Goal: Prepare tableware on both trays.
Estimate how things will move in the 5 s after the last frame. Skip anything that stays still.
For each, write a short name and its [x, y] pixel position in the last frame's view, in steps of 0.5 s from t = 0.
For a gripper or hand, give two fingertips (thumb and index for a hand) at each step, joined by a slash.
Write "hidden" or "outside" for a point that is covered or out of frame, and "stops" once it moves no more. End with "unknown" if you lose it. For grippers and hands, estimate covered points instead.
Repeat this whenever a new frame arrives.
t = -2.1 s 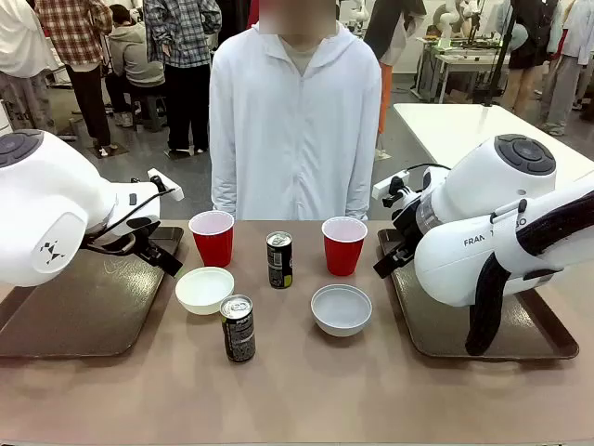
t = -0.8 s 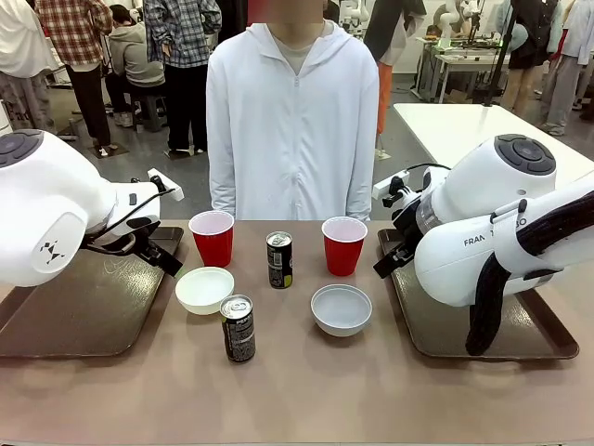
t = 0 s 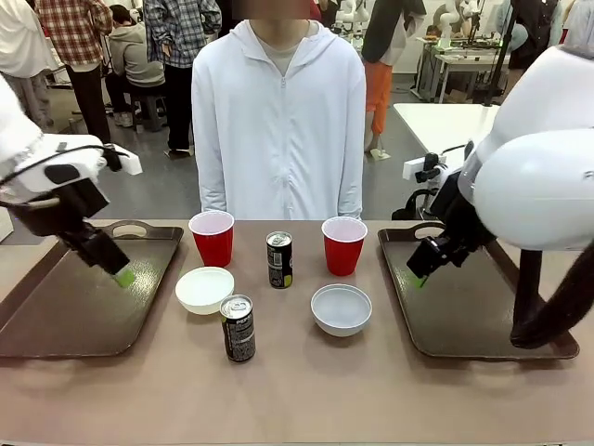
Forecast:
black Pepsi can: [279, 260] [279, 260] [279, 260] [279, 260] [279, 260] [279, 260] [279, 260] [279, 260] [279, 260] [279, 250] [277, 186]
hand on the left: outside outside outside outside outside outside outside [251, 207]/[246, 218] [280, 222]/[266, 235] [295, 243]/[277, 255] [291, 179]/[281, 194]
robot's left gripper: [133, 281]/[104, 260] [113, 266]/[79, 262] [44, 267]/[32, 283] outside outside outside stops
robot's right gripper: [451, 261]/[413, 279] [479, 296]/[439, 304] [558, 303]/[525, 284] outside outside outside outside outside outside outside [561, 239]/[517, 220]

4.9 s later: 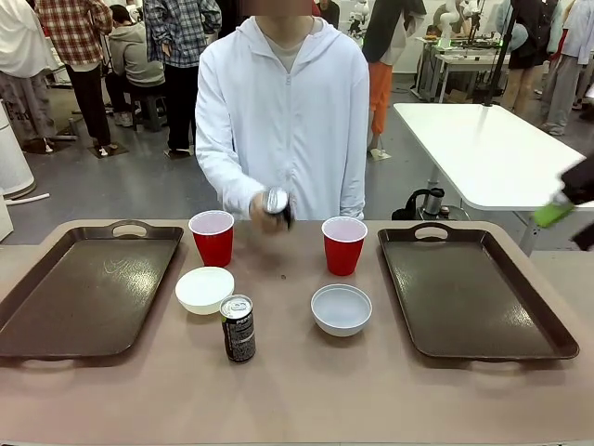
black Pepsi can: [278, 209] [276, 94] [196, 144] [117, 195] [99, 214] [81, 232] [71, 243] stops
gray bowl: [341, 309] [341, 309] [341, 309] [341, 309] [341, 309] [341, 309] [342, 308] [346, 305] [343, 298] [338, 282] [395, 274]
hand on the left: [292, 202]/[280, 219] [287, 87]/[283, 94] [210, 138]/[192, 146] [133, 188]/[101, 198] [142, 200]/[118, 209] [151, 213]/[134, 219] [156, 220]/[144, 226] outside outside outside outside
robot's right gripper: [581, 247]/[543, 224] [495, 237]/[440, 234] [470, 245]/[418, 240] [451, 251]/[400, 249] [404, 266]/[358, 267] [393, 285]/[348, 284] [372, 304]/[368, 304] [373, 304]/[369, 304] [369, 299]/[368, 299] [368, 278]/[366, 278] [426, 268]/[424, 268]

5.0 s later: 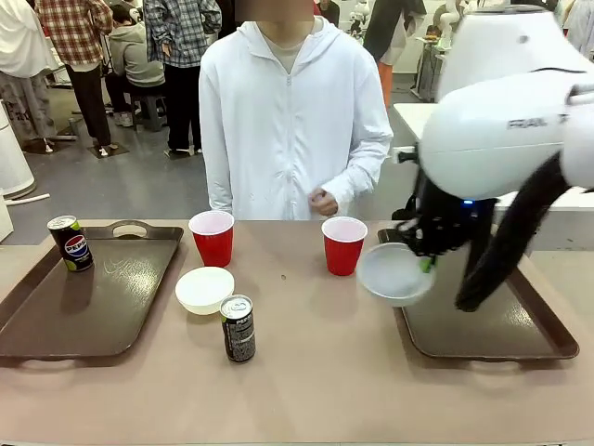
red plastic cup: [343, 244] [343, 244] [377, 245] [435, 247] [458, 248] stops
gray bowl: [395, 274] [459, 267] [487, 280] [491, 305] [491, 311] [487, 304] [479, 299] [465, 297] [450, 295] [441, 295] [442, 296]
hand on the right: [310, 196]/[311, 204] [326, 226]/[345, 238] [363, 238]/[395, 251] [413, 239]/[456, 249] outside outside outside outside outside outside outside
robot's right gripper: [426, 268]/[424, 268] [506, 264]/[504, 264] [500, 263]/[498, 263] [492, 282]/[490, 282] [560, 314]/[557, 315] [542, 312]/[539, 313] [495, 294]/[493, 294] [475, 297]/[473, 297] [467, 294]/[465, 293] [473, 298]/[461, 296] [490, 292]/[454, 287]

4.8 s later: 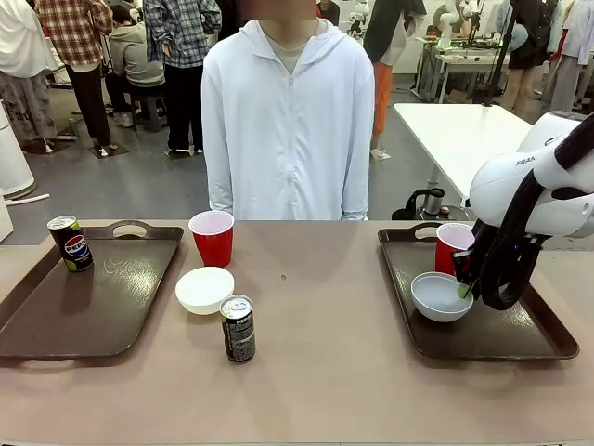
red plastic cup: [213, 238] [213, 239] [213, 239] [219, 226] [251, 155] [272, 109] [274, 110] [206, 165] [133, 217] [123, 230] [113, 242]
hand on the left: outside outside outside [235, 220]/[204, 229] [271, 159]/[256, 171] [293, 116]/[288, 129] [294, 116]/[282, 125] [226, 161]/[200, 171] [158, 198]/[123, 210] outside outside
robot's left gripper: outside outside outside outside outside outside [49, 226]/[9, 231] [135, 225]/[90, 222] [68, 311]/[33, 294] [28, 324]/outside [68, 298]/[32, 285]
robot's right gripper: [485, 296]/[453, 291] [509, 284]/[468, 281] [551, 273]/[493, 272] [553, 273]/[493, 272] [552, 274]/[493, 273] [588, 275]/[537, 259] outside outside stops

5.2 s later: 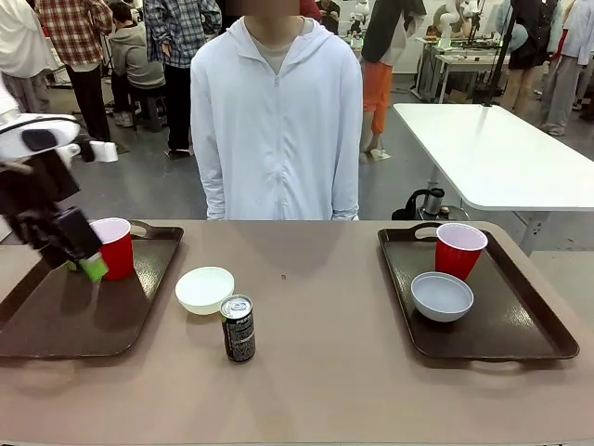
black Pepsi can: [239, 328] [239, 328] [239, 328] [239, 328] [239, 328] [239, 328] [237, 328] [238, 268] [272, 135] [315, 133] [409, 226]
white bowl: [205, 290] [205, 290] [205, 290] [205, 290] [205, 290] [202, 290] [192, 280] [126, 273] [71, 277] [55, 279] [66, 295]
hand on the right: outside outside outside outside [301, 194]/[303, 203] [261, 263]/[291, 291] [231, 295]/[240, 332] [237, 242]/[240, 274] [266, 119]/[257, 141] [309, 112]/[305, 130] [395, 219]/[416, 217]
robot's left gripper: [103, 274]/[67, 264] [186, 248]/[150, 238] [200, 262]/[166, 251] [193, 285]/[161, 275] [183, 290]/[175, 286] [181, 288]/[179, 287] [174, 272]/[172, 272] [107, 257]/[106, 256] [45, 268]/[43, 268] [34, 273]/[33, 273] [47, 291]/[40, 290]

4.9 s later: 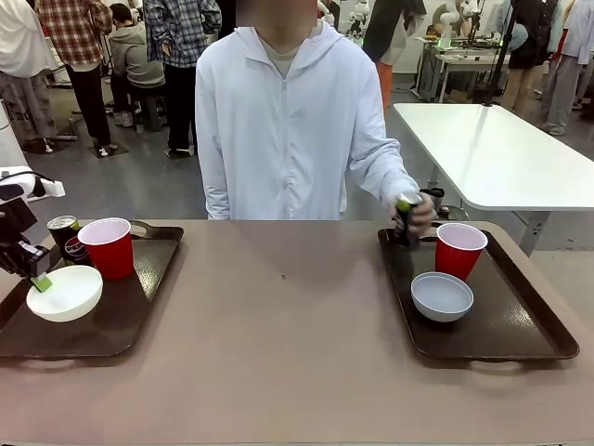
black Pepsi can: [407, 221] [420, 243] stops
white bowl: [65, 293] [70, 305] stops
hand on the right: [392, 213]/[413, 212] [407, 242]/[430, 239] [411, 210]/[422, 212] outside outside outside outside outside outside outside outside
robot's left gripper: [43, 288]/[41, 288] [51, 297]/[43, 295] [59, 306]/[40, 303] [61, 295]/[27, 288] [46, 290]/[10, 282] [49, 292]/[13, 284] [50, 290]/[14, 282] [23, 210]/outside outside outside outside

